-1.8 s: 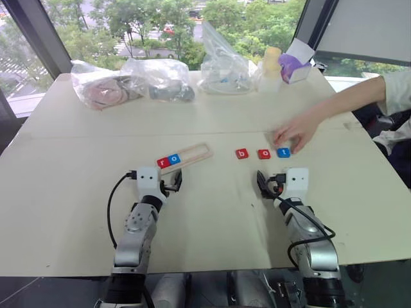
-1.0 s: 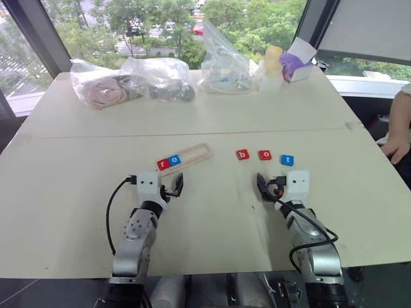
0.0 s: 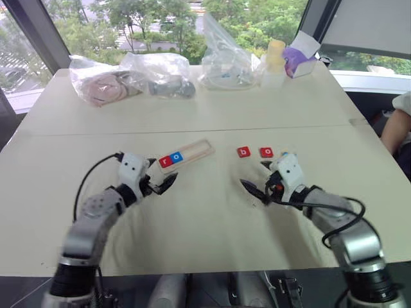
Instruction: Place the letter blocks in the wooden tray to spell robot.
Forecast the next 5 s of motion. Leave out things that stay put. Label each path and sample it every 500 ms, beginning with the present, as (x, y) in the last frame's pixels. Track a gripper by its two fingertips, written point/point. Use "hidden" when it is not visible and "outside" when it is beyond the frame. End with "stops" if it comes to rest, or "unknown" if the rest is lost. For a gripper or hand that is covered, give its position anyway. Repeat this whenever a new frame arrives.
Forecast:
wooden tray: (186, 156) (187, 155) (188, 154) (188, 153) (204, 179) (219, 205) (220, 207) (216, 205) stops
red letter r block: (166, 162) (166, 160) (167, 159) (168, 158) (181, 180) (194, 202) (195, 205) (192, 203) stops
blue letter o block: (176, 157) (177, 156) (178, 155) (179, 154) (194, 178) (210, 202) (211, 204) (208, 203) stops
red letter b block: (243, 152) (245, 151) (246, 150) (246, 150) (246, 150) (246, 150) (246, 150) (241, 149) (239, 148) (237, 149) (254, 167)
left gripper: (157, 159)/(178, 173) (159, 154)/(170, 173) (163, 151)/(170, 172) (168, 150)/(175, 171) (181, 171)/(184, 194) (195, 192)/(193, 218) (195, 194)/(194, 223) (184, 191)/(186, 220) (171, 183)/(177, 211) (167, 174)/(177, 202) (174, 172)/(182, 203)
right gripper: (240, 179)/(260, 162) (234, 185)/(250, 160) (232, 187)/(246, 159) (231, 187)/(246, 160) (234, 186)/(249, 158) (236, 185)/(251, 157) (235, 185)/(249, 156) (231, 164)/(248, 146) (228, 153)/(242, 141) (229, 154)/(239, 143) (247, 170)/(257, 160)

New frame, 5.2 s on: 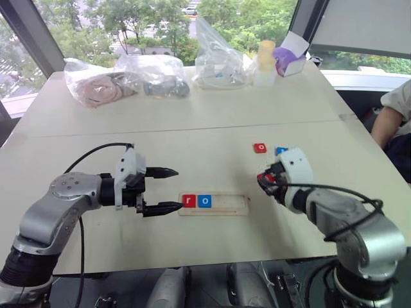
red letter b block: (265, 179) (272, 202) (274, 203) (274, 203) (245, 198) (225, 196) (222, 201) stops
right gripper: (258, 181)/(269, 171) (256, 198)/(273, 185) (276, 214)/(273, 182) (270, 220)/(268, 194) (242, 209)/(241, 190) (223, 204)/(224, 189) (220, 208)/(221, 193) (219, 215)/(219, 188) (228, 156)/(243, 135) (247, 147)/(261, 136) (251, 150)/(265, 144)

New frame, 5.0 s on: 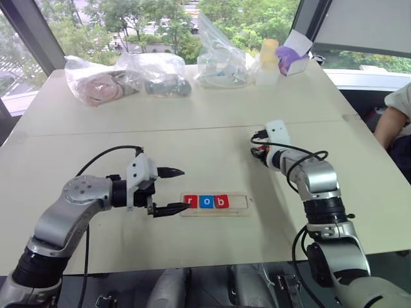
red letter o block: (262, 149) (277, 189) (275, 200) (275, 199) (270, 198) (246, 194) (237, 201) stops
left gripper: (185, 173)/(191, 205) (188, 175)/(195, 207) (189, 175)/(196, 207) (189, 173)/(196, 205) (189, 177)/(195, 209) (190, 177)/(196, 210) (190, 176)/(196, 209) (189, 176)/(196, 209) (190, 176)/(197, 208) stops
right gripper: (251, 150)/(265, 144) (265, 188)/(280, 184) (259, 185)/(277, 169) (278, 216)/(279, 187) (272, 208)/(272, 192) (248, 204)/(249, 189) (239, 209)/(240, 194) (239, 218)/(238, 185) (245, 173)/(255, 150) (273, 150)/(288, 137) (272, 153)/(285, 143)

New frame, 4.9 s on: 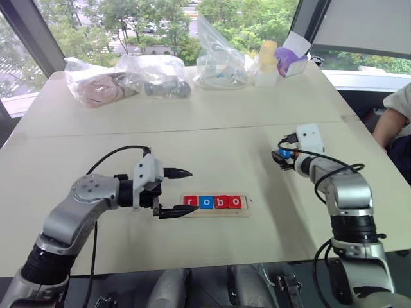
blue letter t block: (284, 153) (278, 153) (290, 187) (275, 206) (277, 207) (277, 207) (272, 204) (258, 200) (251, 202) (247, 204) (242, 203)
left gripper: (193, 175)/(199, 207) (194, 173)/(200, 205) (195, 175)/(201, 209) (199, 177)/(205, 210) (202, 174)/(207, 207) (198, 177)/(204, 209) (195, 173)/(200, 205) stops
right gripper: (272, 152)/(286, 141) (272, 156)/(284, 150) (283, 189)/(295, 183) (265, 206)/(281, 198) (282, 216)/(288, 186) (283, 223)/(279, 192) (274, 213)/(272, 196) (258, 209)/(259, 194) (252, 210)/(253, 195) (248, 211)/(249, 196) (243, 212)/(243, 195)

